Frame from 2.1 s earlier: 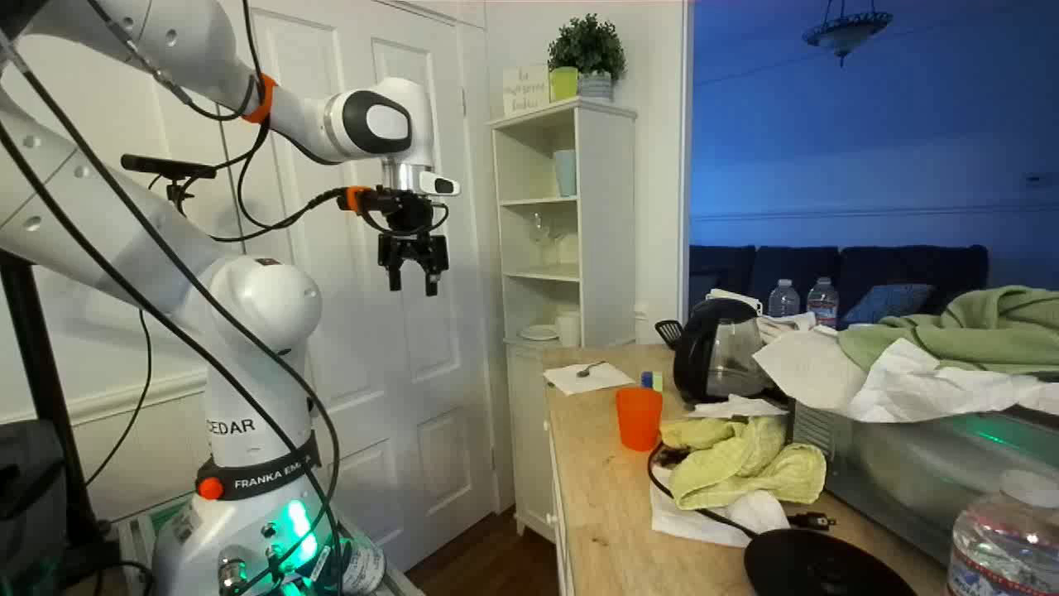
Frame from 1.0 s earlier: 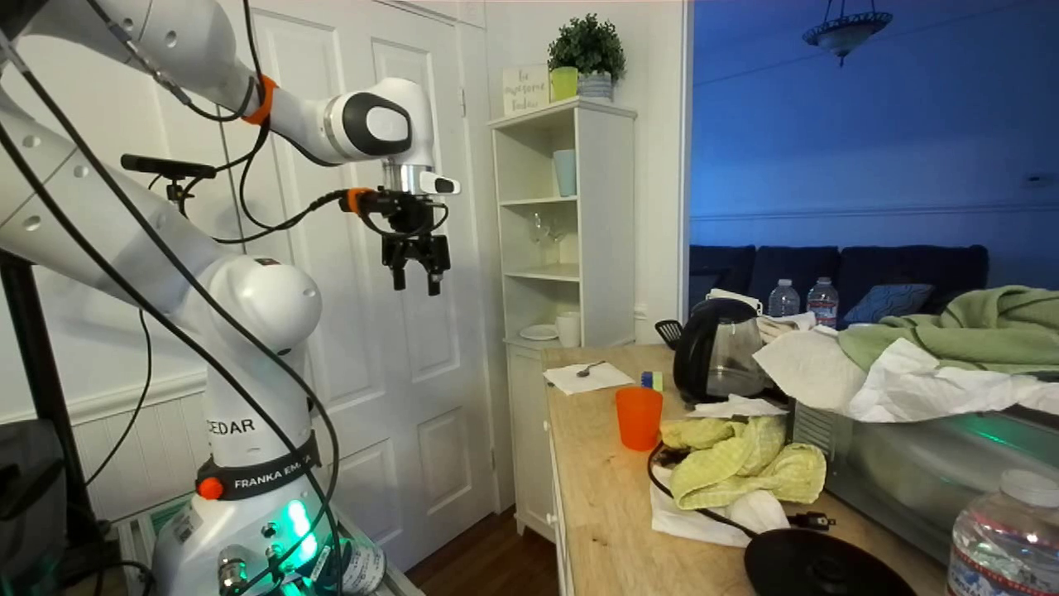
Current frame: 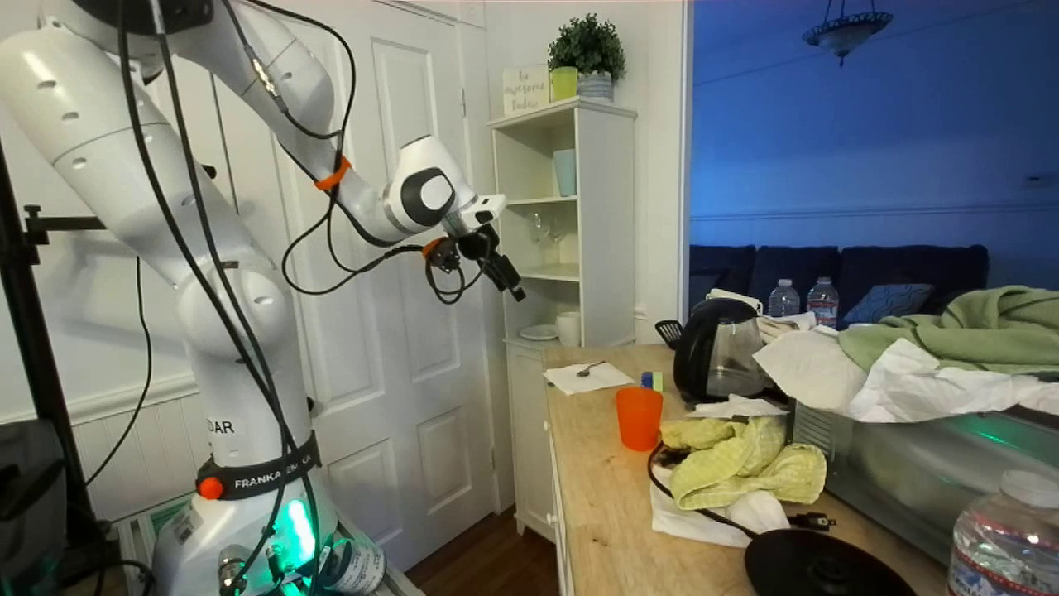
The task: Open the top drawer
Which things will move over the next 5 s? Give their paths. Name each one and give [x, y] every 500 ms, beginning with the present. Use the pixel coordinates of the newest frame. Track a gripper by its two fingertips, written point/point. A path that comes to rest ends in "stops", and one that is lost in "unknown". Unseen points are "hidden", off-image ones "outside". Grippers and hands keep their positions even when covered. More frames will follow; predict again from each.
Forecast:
gripper: [520, 298]/[504, 289] [536, 339]/[528, 333] [538, 336]/[530, 330] [535, 366]/[529, 358] [521, 399]/[517, 387] [517, 407]/[514, 392] [528, 410]/[525, 393] [526, 427]/[525, 411] [524, 423]/[522, 405] [533, 424]/[530, 404] [540, 430]/[536, 409]

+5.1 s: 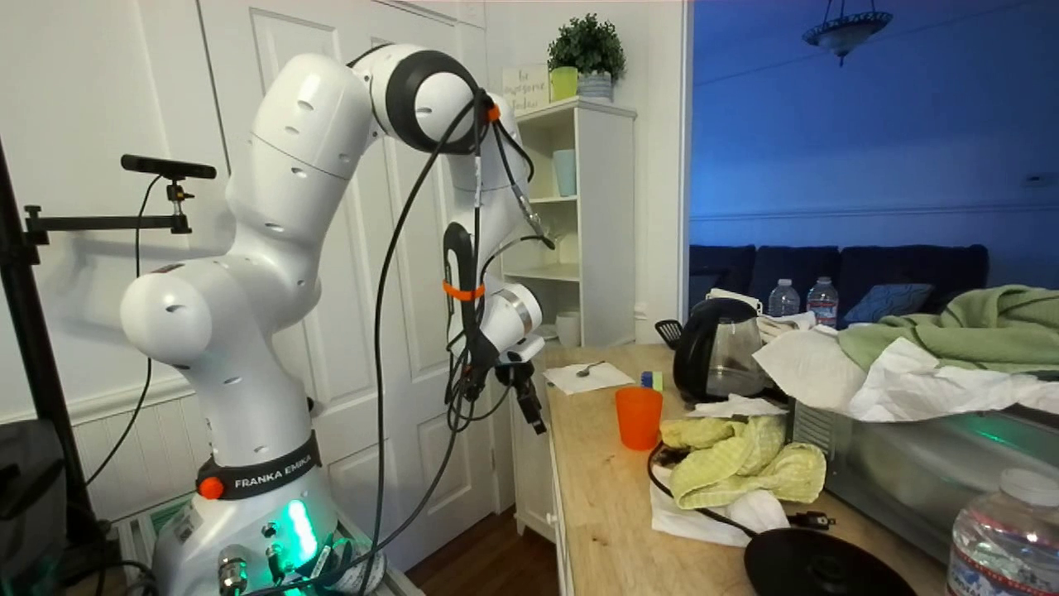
gripper: [540, 431]/[536, 410] [549, 431]/[545, 416] [551, 437]/[550, 431] [553, 440]/[553, 439] [550, 440]/[549, 435] [541, 429]/[538, 413] [543, 422]/[540, 401] [546, 426]/[545, 405] [545, 428]/[546, 408] stops

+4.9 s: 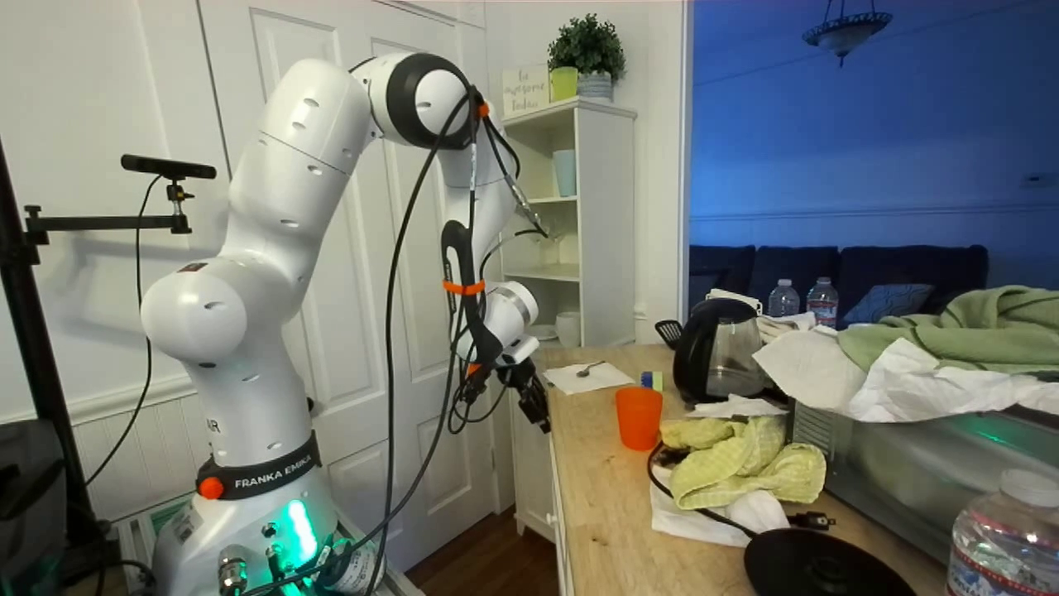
white drawer: [592, 467] [592, 467] [592, 467] [591, 467] [585, 469] [563, 474] [541, 478] [534, 481] stops
gripper: [547, 429]/[548, 414] [548, 431]/[548, 420] [548, 432]/[548, 425] [547, 432]/[547, 425] [536, 435]/[536, 429] [513, 446]/[514, 439] [496, 459]/[497, 452] [487, 466]/[490, 459] [485, 468]/[488, 461] [479, 481]/[485, 465] [430, 519]/[448, 501]

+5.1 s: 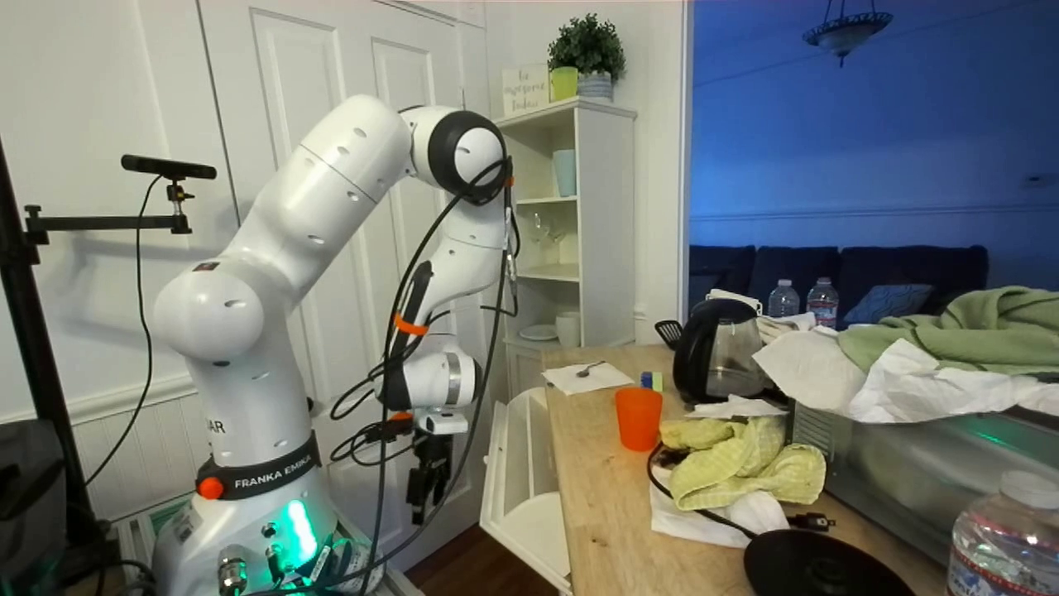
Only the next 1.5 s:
gripper: [420, 522]/[438, 504] [373, 492]/[387, 477] [400, 440]/[399, 433] [461, 372]/[450, 373]

